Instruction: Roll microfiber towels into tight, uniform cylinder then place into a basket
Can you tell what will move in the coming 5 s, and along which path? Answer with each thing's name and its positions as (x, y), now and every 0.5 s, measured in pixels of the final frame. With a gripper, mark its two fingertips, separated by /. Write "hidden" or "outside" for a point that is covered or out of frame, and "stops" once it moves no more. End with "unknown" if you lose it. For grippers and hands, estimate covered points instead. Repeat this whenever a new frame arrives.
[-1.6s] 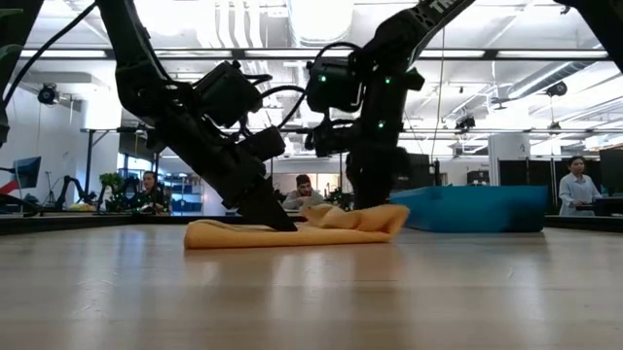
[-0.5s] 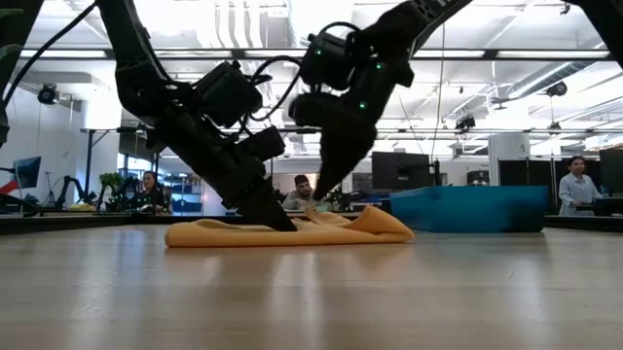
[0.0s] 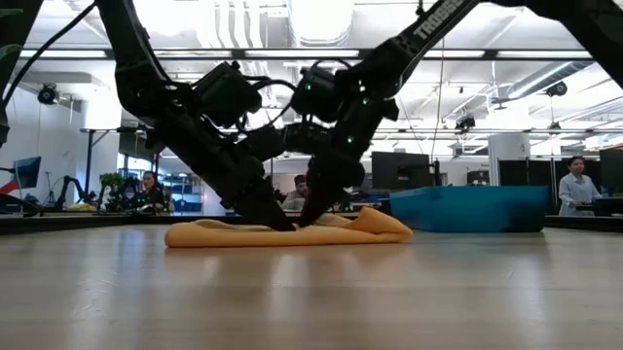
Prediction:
robot's left gripper: (286, 234)/(288, 234) (287, 234)/(288, 234) (287, 233)/(288, 235) (287, 233)/(288, 234) (288, 232)/(289, 233) (288, 231)/(289, 233) (281, 206)/(286, 204) (277, 170)/(290, 157) (287, 141)/(299, 123) (299, 156)/(313, 142) (333, 208)/(347, 207)
robot's right gripper: (298, 224)/(296, 223) (316, 230)/(317, 230) (316, 190)/(314, 193) (369, 203)/(358, 208) (364, 238)/(352, 240) (356, 221)/(346, 224) (367, 177)/(359, 181) (371, 174)/(361, 179) (375, 176)/(365, 181) (389, 183)/(380, 186) (392, 222)/(382, 220)

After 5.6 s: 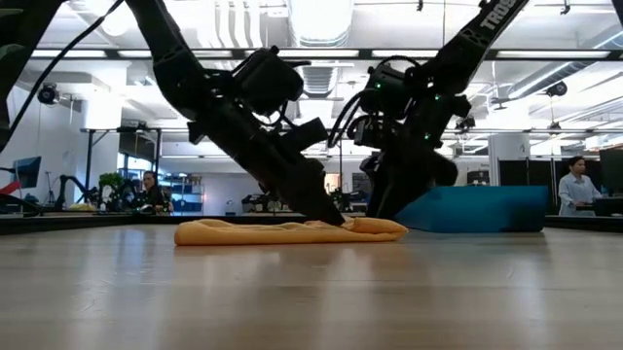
orange microfiber towel: (294, 231) (296, 230) (298, 229) (299, 229) (297, 229) (291, 227) (285, 226) (274, 226) (254, 226) stops
robot's left gripper: (326, 215)/(338, 222) (330, 235)/(342, 243) (328, 226)/(343, 232) (319, 188)/(332, 191) (276, 230)/(287, 234) (277, 231)/(288, 234) (282, 227)/(293, 229) (282, 227)/(293, 229) (283, 186)/(295, 179) (314, 181)/(337, 171) (309, 169)/(330, 156)
robot's right gripper: (378, 222)/(368, 220) (374, 237)/(365, 235) (361, 215)/(353, 214) (363, 224)/(355, 222) (363, 224)/(355, 223) (345, 211)/(339, 211) (333, 207)/(328, 208) (322, 217)/(318, 218) (300, 235)/(297, 235) (303, 237)/(298, 236) (305, 237)/(300, 236)

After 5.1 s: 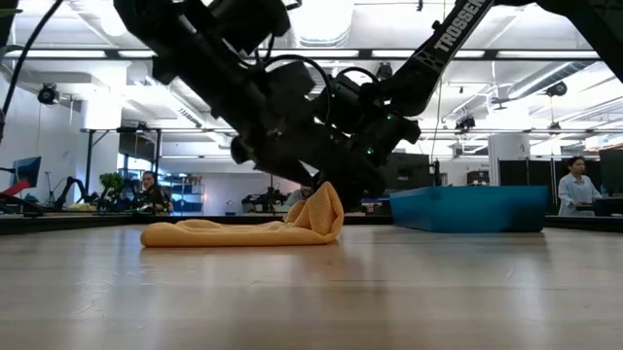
robot's left gripper: (309, 178)/(330, 168) (293, 211)/(312, 210) (297, 227)/(317, 227) (297, 228)/(315, 227) (294, 229)/(312, 229) (294, 229)/(312, 229) (293, 229)/(310, 230) (292, 207)/(305, 210) (295, 207)/(307, 215) (290, 233)/(294, 244) (291, 233)/(295, 244)
robot's right gripper: (305, 237)/(300, 236) (310, 239)/(305, 239) (312, 210)/(309, 211) (309, 228)/(306, 228) (326, 180)/(321, 184) (331, 192)/(321, 198) (312, 237)/(303, 239) (311, 233)/(303, 236) (311, 230)/(303, 233) (318, 200)/(308, 207) (371, 228)/(358, 226)

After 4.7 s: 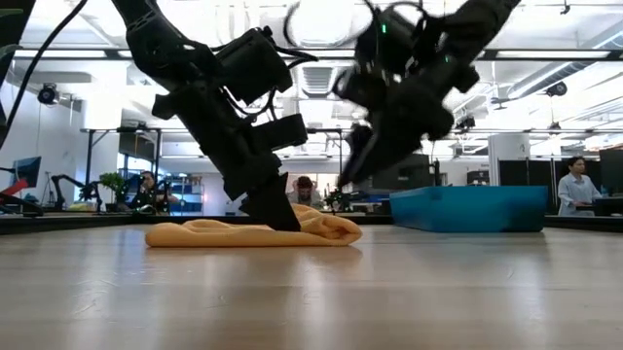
orange microfiber towel: (259, 230) (260, 230) (260, 230) (253, 230) (251, 230) (250, 229) (243, 227) (247, 229) (247, 229) (255, 229) (252, 230)
robot's left gripper: (289, 234)/(293, 245) (291, 234)/(295, 245) (290, 232)/(297, 241) (286, 228)/(293, 237) (288, 228)/(292, 234) (267, 197)/(274, 199) (217, 226)/(219, 232) (215, 227)/(217, 233) (254, 197)/(257, 198) (280, 210)/(286, 220) (265, 197)/(276, 200)
robot's right gripper: (345, 179)/(332, 185) (357, 248)/(344, 243) (332, 240)/(323, 236) (331, 239)/(324, 236) (331, 239)/(324, 236) (331, 239)/(323, 236) (315, 218)/(310, 219) (285, 212)/(283, 215) (279, 224)/(278, 226) (290, 234)/(286, 234) (285, 231)/(282, 232)

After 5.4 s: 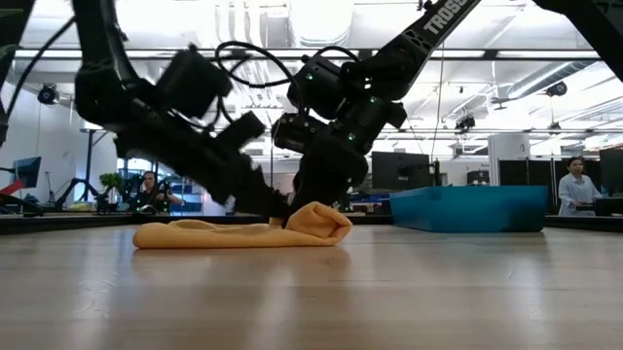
orange microfiber towel: (250, 230) (257, 230) (248, 230) (248, 230) (248, 230) (243, 229) (234, 229) (222, 228) (212, 227) stops
robot's left gripper: (281, 205)/(289, 211) (280, 233)/(289, 242) (281, 226)/(287, 237) (278, 219)/(284, 229) (284, 197)/(291, 203) (223, 209)/(223, 212) (213, 230)/(209, 236) (214, 230)/(209, 236) (214, 230)/(209, 236) (210, 207)/(205, 208) (245, 190)/(251, 178)
robot's right gripper: (284, 231)/(282, 232) (309, 183)/(303, 190) (323, 225)/(315, 222) (330, 241)/(321, 238) (333, 243)/(321, 239) (322, 235)/(313, 233) (305, 219)/(299, 219) (273, 216)/(272, 218) (233, 224)/(236, 225) (233, 230)/(237, 231) (233, 230)/(237, 231)

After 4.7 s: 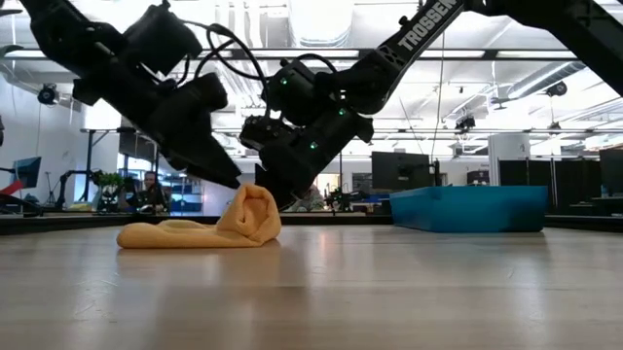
orange microfiber towel: (210, 227) (210, 227) (205, 230) (201, 229) (204, 228) (204, 227) (211, 228) (229, 227) (233, 227) (240, 226) (244, 226)
robot's left gripper: (235, 184)/(236, 176) (254, 200)/(266, 186) (243, 231)/(244, 234) (245, 217)/(241, 221) (248, 181)/(247, 181) (239, 227)/(236, 238) (248, 229)/(243, 241) (266, 228)/(262, 241) (271, 227)/(267, 239) (277, 216)/(276, 230) (278, 183)/(282, 191)
robot's right gripper: (232, 229)/(237, 231) (233, 230)/(237, 232) (240, 215)/(245, 219) (245, 206)/(252, 211) (253, 226)/(260, 228) (299, 232)/(300, 232) (263, 246)/(267, 243) (291, 220)/(292, 221) (306, 242)/(303, 237) stops

